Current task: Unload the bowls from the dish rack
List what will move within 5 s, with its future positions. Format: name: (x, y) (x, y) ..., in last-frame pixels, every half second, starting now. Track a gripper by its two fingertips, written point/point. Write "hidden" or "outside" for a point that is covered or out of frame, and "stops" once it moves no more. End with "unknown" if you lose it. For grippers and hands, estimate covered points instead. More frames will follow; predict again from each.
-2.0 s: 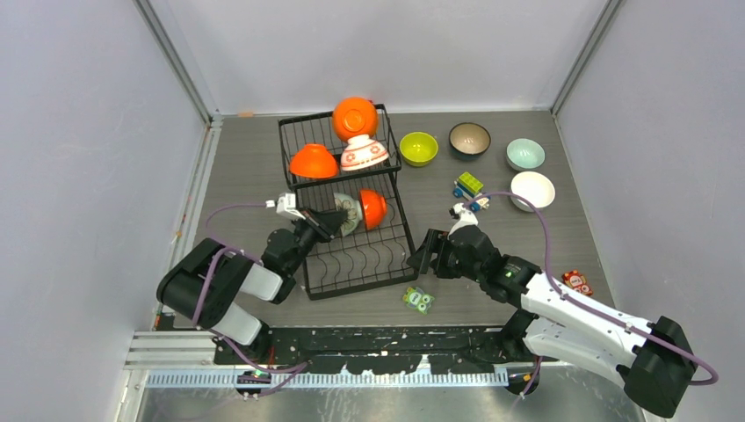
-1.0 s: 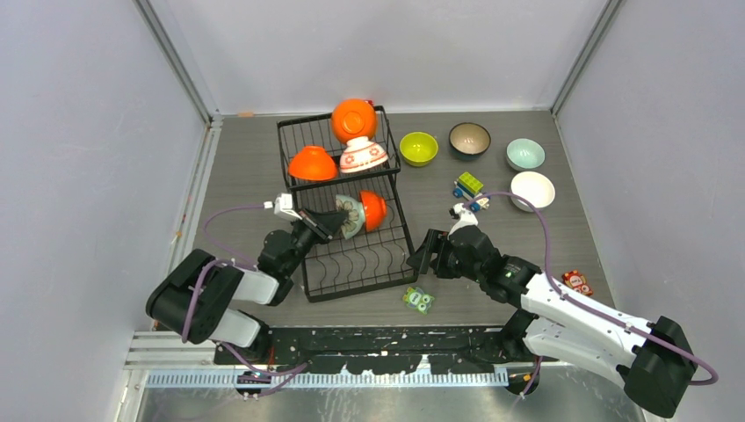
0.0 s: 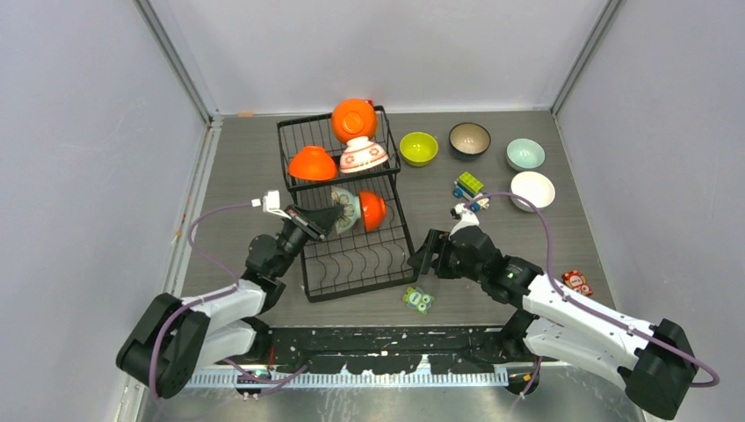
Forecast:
pale green bowl: (346, 210) (343, 233) (345, 254) (358, 270) (371, 287) (378, 294) (378, 295) (381, 293) (393, 275) (408, 258) (408, 256)
robot's left gripper: (339, 205)/(340, 205) (338, 229)/(339, 229) (342, 252)/(344, 252) (368, 288)/(369, 291) (374, 314)/(374, 317) (379, 319)/(378, 322) (379, 321)/(378, 323) (380, 321)/(379, 324) (373, 275)/(388, 316) (345, 247)/(384, 263) (359, 255)/(396, 254)
robot's right gripper: (409, 262)/(431, 264) (416, 257)/(438, 258) (442, 243)/(467, 244) (452, 211)/(481, 211) (407, 240)/(431, 234) (388, 271)/(411, 260) (393, 285)/(411, 275) (395, 283)/(399, 281) (414, 267)/(416, 266) (432, 252)/(434, 251) (430, 254)/(432, 254)

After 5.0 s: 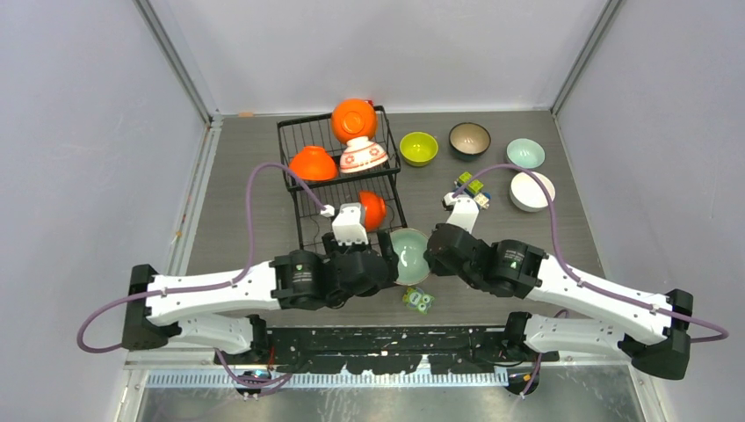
pale green bowl: (407, 256) (402, 257) (400, 259) (398, 264) (396, 267) (403, 267) (462, 214) (516, 159) (533, 140) stops
robot's left gripper: (360, 256)/(395, 255) (364, 259)/(384, 257) (376, 258)/(378, 258) (373, 264)/(375, 264) (372, 265)/(374, 265) (366, 267)/(377, 266) (338, 260)/(375, 256) (315, 266)/(348, 263) (315, 272)/(346, 269) stops
robot's right gripper: (428, 255)/(430, 254) (423, 257)/(425, 257) (421, 258)/(423, 258) (412, 255)/(431, 254) (413, 259)/(425, 258) (418, 262)/(420, 262) (464, 222)/(465, 223) (535, 170)/(536, 171) (547, 160)/(548, 161) (544, 155)/(544, 156) (541, 154)/(541, 155)

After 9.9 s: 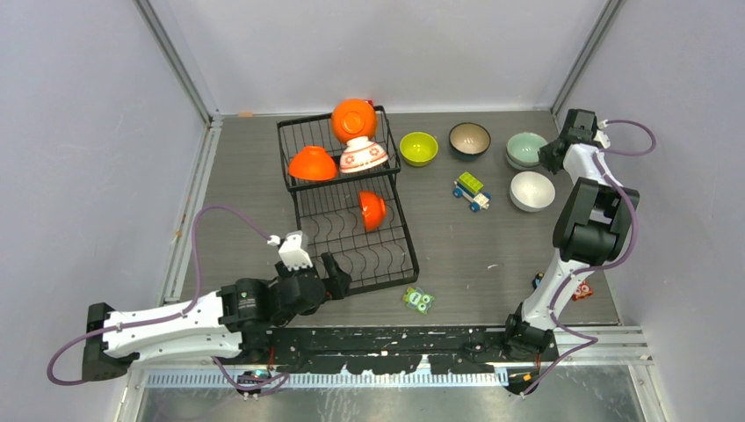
robot's left gripper: (318, 281)/(349, 276) (318, 281)/(349, 276) (317, 281)/(349, 276) (310, 267)/(343, 266) (338, 241)/(367, 240) (345, 232)/(371, 227) (352, 225)/(372, 220) (360, 219)/(372, 215) (364, 213)/(372, 210) (370, 212)/(374, 211) (372, 208)/(372, 208)
robot's right gripper: (542, 161)/(544, 164) (542, 162)/(543, 164) (539, 150)/(547, 164) (482, 131)/(494, 142) (431, 232)/(445, 238) (425, 234)/(439, 242) (425, 236)/(438, 243) (425, 244)/(437, 251) (424, 248)/(435, 254) stops

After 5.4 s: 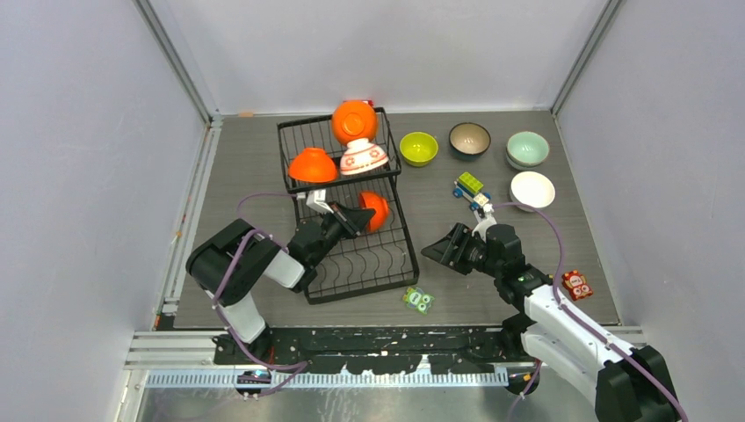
black wire dish rack: (349, 206) (352, 209) (355, 212) (357, 215) (359, 219) (358, 221) (355, 223) stops
small orange bowl: (374, 212) (376, 215) (379, 219) (382, 222) (385, 226) (382, 226) (378, 225) stops
orange bowl: (313, 167) (316, 170) (319, 173) (322, 177) (325, 181) (322, 185) (317, 189) stops
large orange bowl: (354, 122) (357, 126) (360, 129) (364, 132) (368, 136) (364, 138) (357, 140) (353, 143) stops
white and orange patterned bowl: (363, 157) (366, 161) (370, 165) (374, 169) (378, 173) (375, 175) (370, 178) stops
robot's left gripper: (373, 209)/(374, 209) (375, 213)/(376, 213) (379, 218)/(379, 218) (382, 226)/(383, 227) (383, 233)/(384, 234) (381, 237)/(382, 238) (380, 239)/(380, 240) (371, 240)/(382, 250) (365, 247)/(381, 261) (353, 253)/(377, 266) (346, 259)/(371, 266)
robot's right gripper: (423, 251)/(435, 258) (422, 252)/(435, 259) (418, 252)/(431, 259) (414, 256)/(426, 263) (415, 255)/(421, 259) (413, 254)/(419, 257) (412, 254)/(418, 257) (412, 254)/(419, 257) (410, 248)/(419, 253) stops

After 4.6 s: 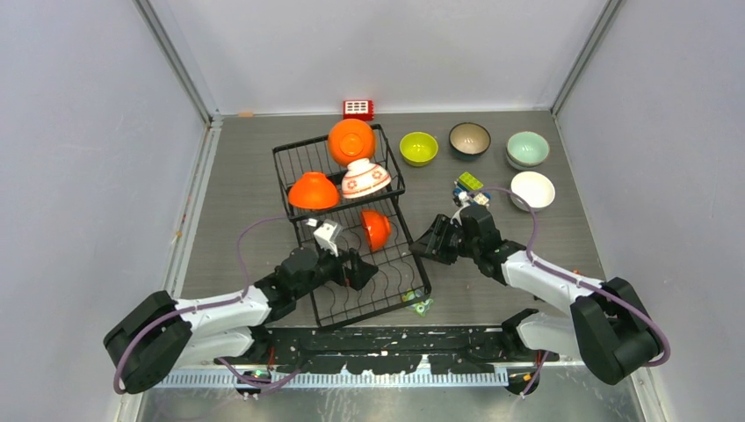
black wire dish rack: (353, 225) (353, 226) (350, 225) (357, 216) (366, 207) (367, 206) (367, 206) (367, 206) (367, 206) (358, 207) (349, 207)
small orange bowl: (376, 230) (376, 230) (373, 227) (378, 217) (386, 207) (387, 206) (387, 206) (387, 206) (387, 206) (378, 205) (370, 204)
orange bowl: (313, 192) (315, 194) (312, 192) (322, 185) (335, 179) (335, 178) (335, 178) (335, 178) (335, 178) (328, 181) (321, 184)
large orange bowl: (352, 142) (352, 143) (348, 141) (347, 133) (350, 126) (350, 126) (350, 126) (350, 126) (350, 126) (338, 128) (324, 130)
white and orange patterned bowl: (365, 180) (367, 181) (364, 178) (371, 166) (379, 155) (380, 155) (380, 155) (380, 155) (380, 155) (370, 155) (360, 155)
robot's left gripper: (351, 253)/(376, 265) (345, 260)/(370, 267) (335, 266)/(360, 271) (325, 266)/(351, 268) (297, 273)/(326, 265) (280, 252)/(312, 243) (278, 255)/(309, 243) (279, 264)/(308, 251) (282, 269)/(308, 255) stops
robot's right gripper: (410, 248)/(420, 253) (407, 251)/(417, 254) (408, 247)/(416, 249) (417, 229)/(425, 231) (425, 214)/(436, 217) (434, 197)/(456, 206) (443, 231)/(463, 245) (441, 252)/(459, 269) (439, 256)/(445, 261) (435, 254)/(443, 258) (429, 246)/(437, 248)

